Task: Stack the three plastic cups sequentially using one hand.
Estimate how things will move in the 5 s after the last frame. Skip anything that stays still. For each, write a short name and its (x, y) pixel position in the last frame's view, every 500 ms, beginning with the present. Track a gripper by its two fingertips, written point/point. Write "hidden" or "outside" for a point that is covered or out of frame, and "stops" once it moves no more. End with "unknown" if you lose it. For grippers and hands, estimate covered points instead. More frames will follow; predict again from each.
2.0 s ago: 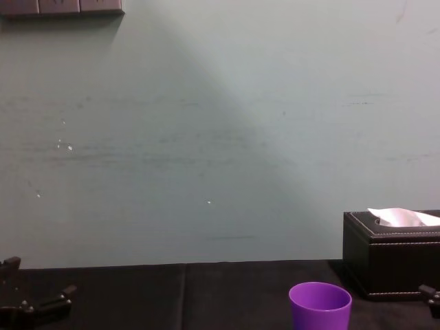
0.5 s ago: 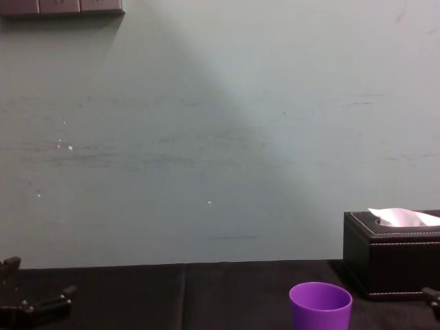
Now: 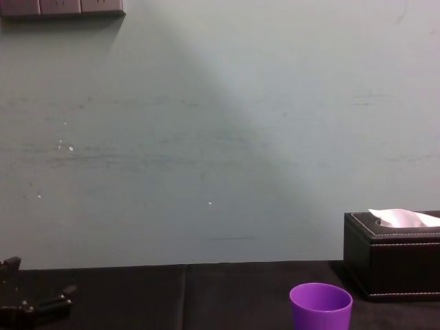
blue plastic cup: hidden hidden hidden hidden hidden hidden hidden hidden hidden (356, 247) (330, 255)
right gripper: outside outside outside outside outside outside outside outside outside (339, 248)/(360, 223) (314, 255)/(335, 230)

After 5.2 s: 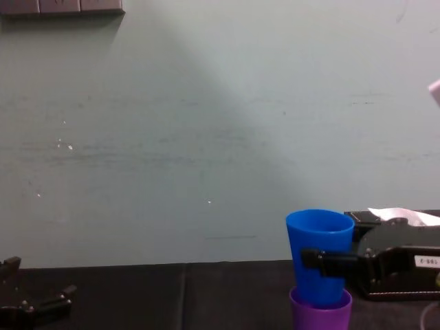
blue plastic cup: (320, 258) (318, 281) (320, 308) (321, 314) stops
right gripper: (304, 258)/(326, 232) (301, 282)/(323, 256) (298, 288)/(330, 258) (302, 287)/(336, 256) (306, 285)/(341, 255) (375, 299)/(403, 268) outside outside outside outside outside

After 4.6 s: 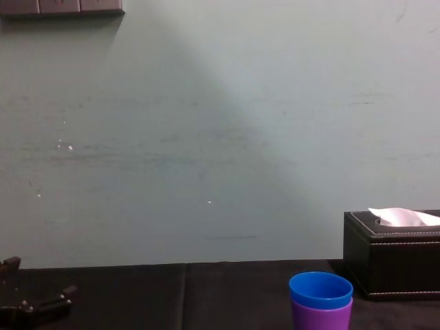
lime green plastic cup: hidden hidden hidden hidden hidden hidden (393, 324) (383, 288) (360, 250) (343, 246) (333, 253)
right gripper: outside outside outside outside outside outside (384, 329)/(401, 303) (369, 291)/(388, 263) (343, 251)/(364, 226) (326, 245)/(347, 223) (316, 251)/(336, 230)

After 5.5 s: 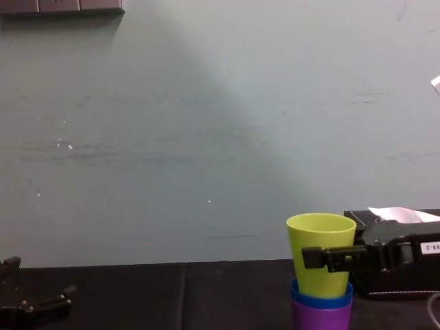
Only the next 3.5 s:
lime green plastic cup: (322, 260) (323, 264) (322, 289) (320, 307) stops
right gripper: (305, 258)/(325, 237) (307, 262)/(327, 241) (307, 264)/(327, 242) (314, 262)/(334, 240) (344, 257)/(367, 234) (393, 257)/(423, 230) outside outside

